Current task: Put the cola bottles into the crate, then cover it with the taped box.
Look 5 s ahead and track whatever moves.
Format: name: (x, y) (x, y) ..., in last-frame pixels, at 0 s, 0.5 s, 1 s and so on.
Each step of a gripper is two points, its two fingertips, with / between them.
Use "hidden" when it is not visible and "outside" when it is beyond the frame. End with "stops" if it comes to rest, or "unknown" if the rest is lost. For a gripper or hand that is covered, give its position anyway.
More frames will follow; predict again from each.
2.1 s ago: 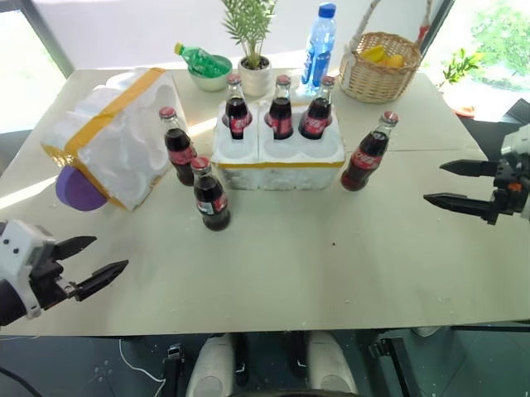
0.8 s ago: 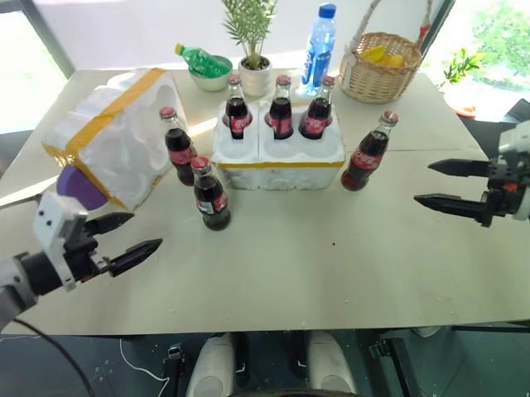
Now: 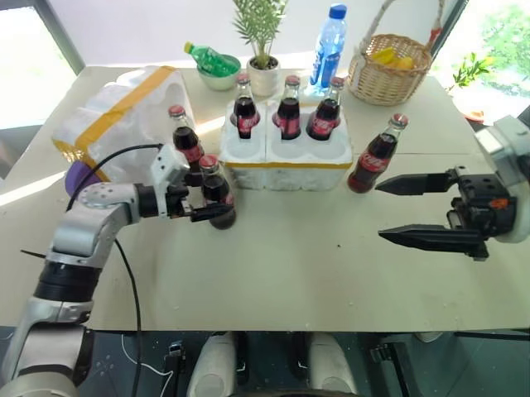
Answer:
glass cola bottle: (217, 195) (250, 136) (281, 99) (292, 118) (293, 135) stops
glass cola bottle: (187, 148) (190, 147) (193, 146) (193, 146) (193, 146) (192, 146) (192, 146) (188, 146) (172, 127) (204, 113) (236, 98)
left gripper: (220, 184)/(234, 208) (265, 133)/(281, 152) (299, 99)/(314, 116) (304, 114)/(319, 132) (302, 127)/(317, 146) (259, 131)/(275, 149) (216, 135)/(234, 152) (191, 138)/(210, 152) (183, 124)/(201, 136) (216, 112)/(232, 124) (249, 100)/(263, 112)
right gripper: (374, 188)/(378, 233) (380, 180)/(376, 221) (384, 173)/(374, 209) (383, 165)/(367, 199) (380, 158)/(359, 190) (375, 155)/(354, 187) (371, 153)/(350, 185) (368, 151)/(348, 182) (370, 151)/(349, 181) (377, 153)/(354, 182) (384, 156)/(358, 183)

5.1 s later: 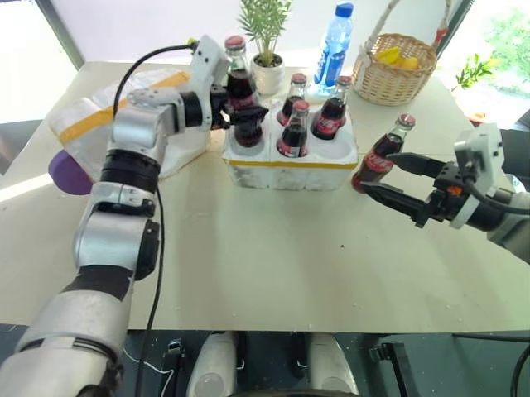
glass cola bottle: (243, 95) (247, 120) (246, 132) (241, 134) stops
glass cola bottle: (378, 157) (378, 157) (378, 157) (375, 156) (376, 141) (366, 118) (339, 122) (334, 128) (329, 133) stops
white foam box with yellow tape: (132, 133) (132, 133) (132, 133) (128, 135) (123, 137) (123, 137) (123, 137) (123, 137) (123, 137) (128, 137) (176, 121)
left gripper: (255, 98)/(269, 110) (258, 120)/(273, 137) (232, 134)/(242, 164) (210, 147)/(221, 184) (205, 154)/(220, 191) (200, 148)/(217, 183) (181, 147)/(200, 180) (111, 148)/(134, 179) (40, 149)/(68, 177) (56, 157)/(79, 179) (110, 137)/(122, 152)
right gripper: (385, 156)/(359, 184) (382, 154)/(356, 181) (396, 160)/(366, 179) (393, 153)/(363, 164) (379, 128)/(354, 137) (361, 111)/(339, 119) (334, 116)/(314, 128) (339, 117)/(320, 136) (344, 117)/(325, 145) (354, 116)/(333, 147) (375, 119)/(349, 146)

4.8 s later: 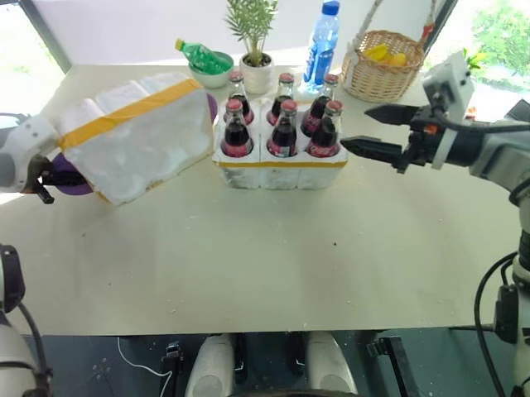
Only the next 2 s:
white foam box with yellow tape: (136, 136) (236, 97) (298, 89) (298, 108) (289, 108)
left gripper: (76, 164)/(91, 178) (161, 97)/(168, 113) (216, 76)/(219, 98) (211, 111)/(218, 144) (161, 130)/(181, 153)
right gripper: (364, 112)/(340, 141) (391, 130)/(364, 153) (410, 143)/(380, 163) (410, 152)/(380, 169) (416, 156)/(387, 172)

